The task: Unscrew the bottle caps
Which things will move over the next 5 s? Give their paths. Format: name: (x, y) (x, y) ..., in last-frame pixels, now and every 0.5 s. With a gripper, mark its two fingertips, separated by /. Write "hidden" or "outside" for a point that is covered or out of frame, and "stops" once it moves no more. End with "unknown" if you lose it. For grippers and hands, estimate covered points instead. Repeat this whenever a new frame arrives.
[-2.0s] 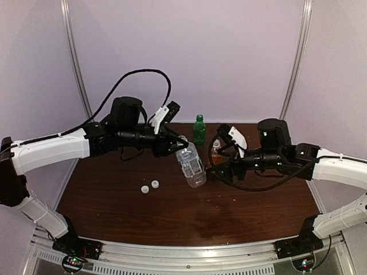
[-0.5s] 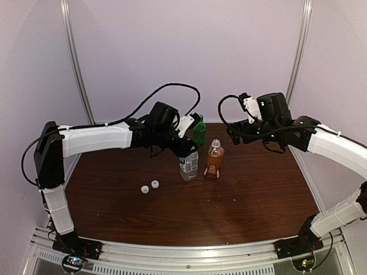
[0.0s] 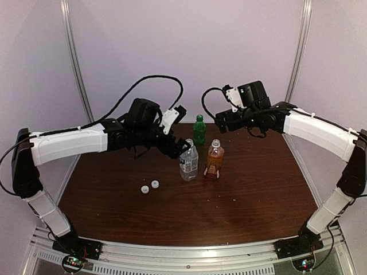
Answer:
green plastic bottle: (199, 131) (199, 131) (199, 131) (199, 131) (198, 130) (201, 114) (207, 87) (190, 131) (180, 149) (177, 152) (174, 154)
green bottle cap: (200, 117) (200, 117) hidden hidden hidden hidden hidden (198, 109) (191, 122) (188, 125) (185, 127)
robot's left gripper: (173, 133)/(189, 147) (143, 136)/(162, 145) (133, 145)/(152, 152) (131, 145)/(149, 152) (129, 146)/(148, 153) (120, 142)/(139, 149) (126, 135)/(145, 144) (144, 131)/(157, 146) (170, 150)/(177, 171) (178, 145)/(183, 163) (181, 149)/(184, 162)
robot's right gripper: (216, 122)/(237, 114) (194, 112)/(213, 106) (194, 122)/(209, 118) (193, 121)/(204, 119) (195, 117)/(201, 116) (196, 115)/(202, 114) (209, 68)/(214, 67) (191, 109)/(195, 106) (182, 124)/(185, 121) (179, 126)/(181, 124) (176, 128)/(179, 126)

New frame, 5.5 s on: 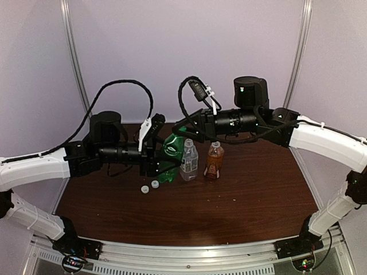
green plastic bottle: (171, 156) (169, 150) (170, 151) (170, 152) (167, 163) (163, 176) (167, 156) (171, 154) (171, 154) (170, 157) (167, 179)
green bottle cap: (181, 129) (173, 122) (176, 123) (177, 123) (173, 134) (169, 146) (172, 127) (176, 124) (177, 125) (178, 129) (176, 151)
robot's left gripper: (176, 149)/(180, 162) (173, 143)/(179, 155) (175, 146)/(181, 157) (175, 146)/(180, 157) (178, 162)/(174, 176) (175, 172)/(167, 187) (174, 149)/(177, 162) (175, 147)/(181, 159) (175, 147)/(180, 159) (177, 152)/(179, 165) (178, 175)/(171, 191)
robot's right gripper: (173, 129)/(177, 125) (170, 126)/(178, 121) (170, 123)/(176, 120) (171, 123)/(174, 121) (171, 140)/(170, 134) (173, 151)/(167, 137) (172, 120)/(181, 112) (164, 123)/(176, 119) (168, 123)/(173, 121) (168, 129)/(171, 125) (171, 157)/(168, 149)

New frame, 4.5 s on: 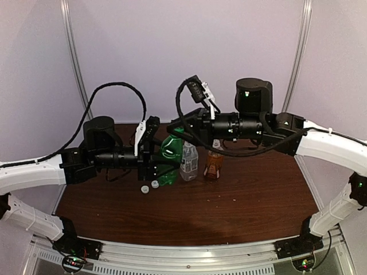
green plastic bottle: (170, 158) (167, 180) (167, 164) (167, 158) (167, 154) (166, 154) (162, 177) (162, 175) (166, 159) (168, 156) (168, 155)
green bottle cap: (178, 129) (175, 152) (174, 137) (175, 130) (175, 126) (173, 125) (171, 149) (170, 146) (173, 131) (176, 128) (175, 127)
robot's left gripper: (177, 152)/(179, 165) (178, 175)/(171, 191) (175, 159)/(175, 174) (171, 147)/(177, 160) (172, 147)/(178, 159) (172, 146)/(177, 159) (174, 174)/(166, 191) (173, 169)/(168, 186) (172, 152)/(175, 166) (172, 149)/(178, 162) (172, 148)/(177, 160)
robot's right gripper: (168, 129)/(171, 125) (171, 157)/(168, 149) (178, 135)/(182, 118) (168, 126)/(183, 119) (169, 126)/(177, 122) (169, 126)/(174, 123) (170, 157)/(167, 148) (171, 153)/(169, 138) (173, 126)/(183, 113) (167, 126)/(181, 120) (169, 125)/(176, 122)

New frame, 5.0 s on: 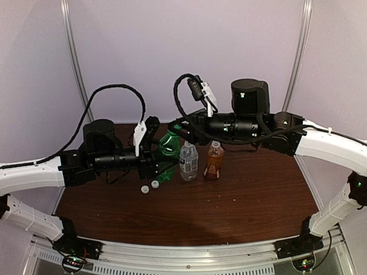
green plastic bottle: (168, 155) (166, 163) (164, 169) (165, 165) (167, 158) (169, 154) (168, 158) (166, 167) (165, 175) (166, 174) (168, 166)
green bottle cap: (175, 127) (173, 134) (171, 140) (172, 137) (175, 131) (176, 127) (176, 130) (175, 138) (173, 146) (174, 145) (176, 138)
robot's left gripper: (172, 148)/(177, 160) (171, 147)/(177, 160) (173, 168)/(169, 184) (173, 163)/(171, 180) (173, 151)/(177, 165) (173, 147)/(179, 160) (172, 146)/(178, 159) (171, 146)/(177, 158) (176, 170)/(170, 186) (177, 170)/(171, 186) (176, 158)/(176, 174)
robot's right gripper: (169, 125)/(176, 122) (168, 126)/(173, 123) (169, 147)/(166, 140) (169, 144)/(168, 132) (175, 123)/(184, 113) (170, 121)/(185, 117) (169, 126)/(177, 124) (170, 127)/(174, 125) (172, 151)/(169, 143) (174, 152)/(170, 140) (179, 146)/(178, 129)

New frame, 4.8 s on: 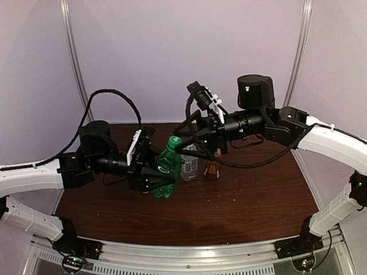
green plastic bottle: (167, 169) (169, 162) (171, 155) (171, 151) (170, 153) (166, 167) (164, 180) (165, 177) (167, 173) (168, 163) (169, 156)
green bottle cap: (175, 141) (177, 134) (179, 127) (179, 123) (178, 125) (175, 138) (173, 151) (174, 148) (175, 145) (176, 135) (176, 128)
robot's left gripper: (177, 164)/(175, 180) (176, 149)/(179, 163) (176, 146)/(181, 159) (175, 145)/(181, 158) (174, 145)/(180, 157) (176, 165)/(173, 181) (176, 178)/(167, 194) (177, 173)/(170, 189) (178, 170)/(172, 187) (177, 157)/(177, 172) (175, 150)/(178, 164)
robot's right gripper: (175, 150)/(174, 133) (177, 128)/(186, 116) (171, 119)/(185, 115) (171, 122)/(180, 120) (172, 122)/(176, 121) (172, 142)/(171, 135) (173, 156)/(168, 148) (173, 151)/(169, 141) (175, 154)/(169, 137) (178, 125)/(183, 112) (170, 122)/(184, 115)

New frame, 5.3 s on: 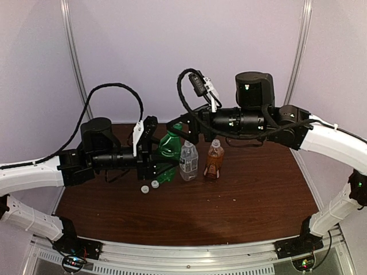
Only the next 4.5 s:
green plastic bottle: (168, 155) (167, 154) (166, 159) (161, 169) (146, 146) (131, 137) (117, 129) (110, 127) (112, 128) (118, 130)
green bottle cap: (176, 126) (176, 125) (175, 129) (178, 136) (190, 124) hidden hidden hidden hidden (156, 198)
robot's left gripper: (174, 148)/(178, 162) (173, 147)/(177, 161) (174, 153)/(176, 168) (171, 167)/(168, 184) (145, 137)/(153, 149) (126, 127)/(138, 135) (111, 124)/(124, 130) (107, 122)/(120, 128) (109, 123)/(121, 129) (115, 125)/(127, 131)
robot's right gripper: (167, 126)/(181, 119) (170, 126)/(176, 122) (171, 132)/(174, 126) (176, 139)/(176, 131) (189, 132)/(191, 125) (176, 161)/(179, 155) (157, 192)/(160, 188) (151, 197)/(155, 193) (151, 199)/(156, 193) (156, 201)/(167, 188)

